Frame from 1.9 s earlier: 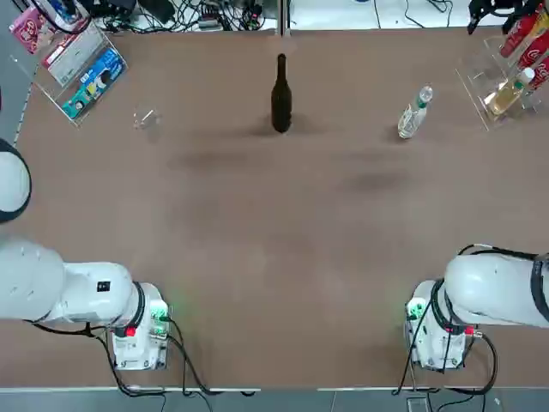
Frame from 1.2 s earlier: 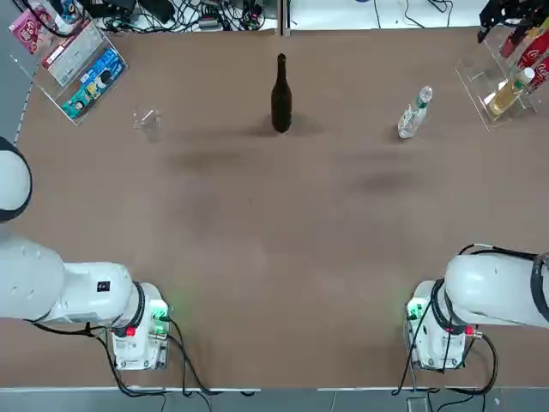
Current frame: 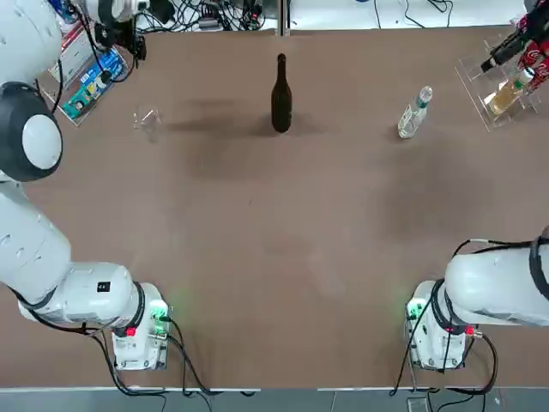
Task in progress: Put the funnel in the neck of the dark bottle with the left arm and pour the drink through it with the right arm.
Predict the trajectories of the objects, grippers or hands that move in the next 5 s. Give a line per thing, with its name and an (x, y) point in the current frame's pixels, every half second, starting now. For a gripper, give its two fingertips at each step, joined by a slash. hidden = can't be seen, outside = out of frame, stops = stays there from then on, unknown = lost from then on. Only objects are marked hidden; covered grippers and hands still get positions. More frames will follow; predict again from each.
clear funnel: (148, 123) (148, 123) (148, 123) (148, 123) (149, 121) (152, 107) (171, 71) (206, 27) (235, 21) (260, 19) (271, 25)
left gripper: (142, 60)/(112, 53) (152, 93)/(129, 83) (156, 107)/(140, 99) (155, 109)/(145, 104) (152, 110)/(147, 107) (155, 97)/(150, 94) (169, 64)/(165, 62) (197, 19)/(194, 16) (224, 15)/(221, 11) (247, 14)/(245, 10) (258, 18)/(255, 15)
right gripper: (482, 70)/(492, 55) (463, 97)/(464, 78) (443, 116)/(443, 95) (430, 126)/(430, 103) (424, 127)/(425, 102) (419, 131)/(420, 104) (413, 134)/(414, 108) (409, 130)/(411, 109) (408, 128)/(410, 110) stops

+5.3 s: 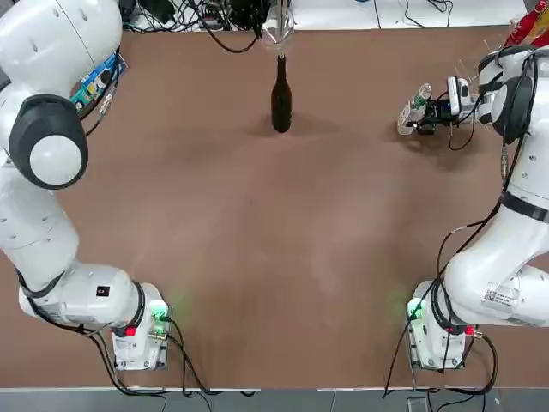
clear plastic drink bottle with green neck label: (413, 111) (416, 108) (425, 97) (439, 77) (445, 72) (451, 63) (456, 49) (455, 34) (446, 24) (436, 15) (432, 14)
left gripper: (264, 21)/(262, 17) (266, 24)/(263, 21) (265, 21)/(262, 18) (265, 22)/(262, 19) (265, 34)/(268, 18) (262, 31)/(273, 19) (241, 14)/(252, 5) (214, 21)/(226, 7) (221, 33)/(231, 16) (237, 45)/(244, 26) (254, 54)/(259, 31)
right gripper: (406, 124)/(408, 109) (409, 122)/(412, 106) (419, 112)/(421, 96) (432, 94)/(434, 77) (438, 90)/(439, 73) (444, 83)/(446, 66) (449, 68)/(450, 51) (447, 51)/(448, 34) (437, 38)/(440, 22) (426, 26)/(430, 11) (421, 24)/(427, 10)

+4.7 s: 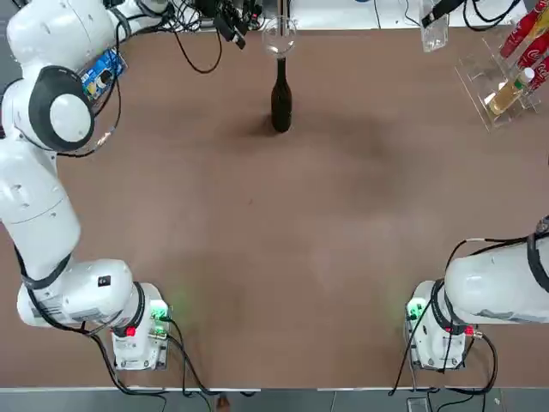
clear plastic drink bottle with green neck label: (433, 13) (431, 15) (414, 21) (398, 27) (386, 33) (373, 40) (362, 45) (350, 54) (342, 61) (329, 63) (316, 70)
left gripper: (243, 48)/(249, 28) (261, 58)/(265, 33) (270, 64)/(279, 39) (276, 66)/(287, 40) (278, 67)/(290, 40) (279, 69)/(292, 42) (281, 70)/(293, 44) (285, 67)/(290, 52) stops
right gripper: (423, 23)/(427, 9) (420, 24)/(426, 10) (403, 30)/(415, 17) (387, 38)/(401, 25) (375, 44)/(391, 31) (363, 53)/(379, 39) (350, 59)/(367, 45) (339, 71)/(356, 57) (331, 79)/(349, 65) (317, 81)/(338, 69) (303, 86)/(326, 76)

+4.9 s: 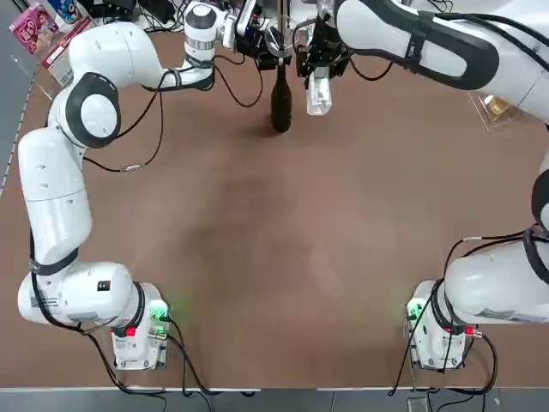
clear plastic drink bottle with green neck label: (319, 70) (303, 70) (293, 68) (284, 68) (280, 74) (280, 73) (279, 72) (293, 60) (312, 45) (344, 30) (387, 15)
left gripper: (287, 65)/(288, 56) (287, 65)/(288, 56) (287, 65)/(288, 56) (287, 65)/(288, 56) (287, 65)/(288, 56) (287, 65)/(288, 56) (287, 65)/(288, 56) (287, 65)/(288, 56) (287, 65)/(288, 56) (276, 65)/(281, 51) (260, 65)/(269, 42)
right gripper: (306, 87)/(329, 76) (290, 84)/(314, 76) (280, 79)/(304, 73) (272, 76)/(296, 73) (267, 79)/(292, 78) (267, 78)/(292, 77) (266, 77)/(291, 76) (281, 65)/(305, 62) (299, 51)/(323, 45) outside outside

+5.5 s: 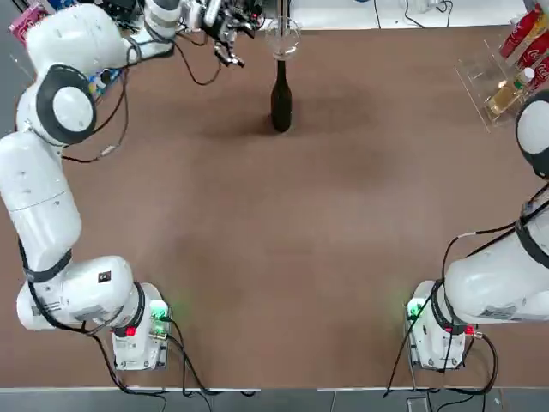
clear plastic drink bottle with green neck label: (429, 0) (427, 32) (425, 63) (419, 96) (408, 117) (401, 130) stops
left gripper: (243, 65)/(256, 33) (211, 49)/(223, 23) (178, 33)/(190, 13) (144, 21)/(154, 5) outside outside outside outside outside outside outside
right gripper: outside outside outside (411, 109)/(413, 93) (402, 129)/(404, 113) (395, 142)/(398, 126) (393, 145)/(395, 129) (391, 148)/(394, 131) (391, 148)/(394, 131) (397, 153)/(399, 125) (406, 144)/(409, 115)

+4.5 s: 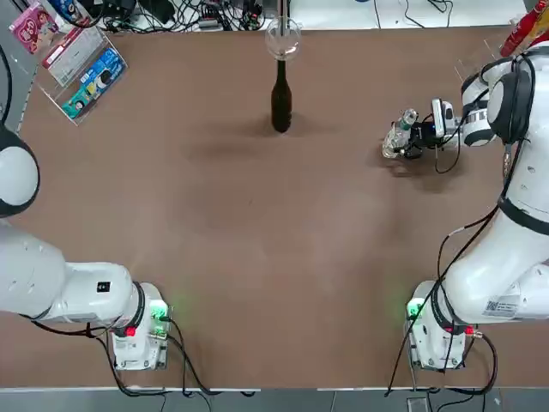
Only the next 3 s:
right gripper: (397, 153)/(399, 125) (406, 144)/(409, 115) (431, 121)/(434, 96) (457, 97)/(458, 77) (479, 73)/(480, 57) (488, 49)/(490, 33) (496, 25)/(501, 8)

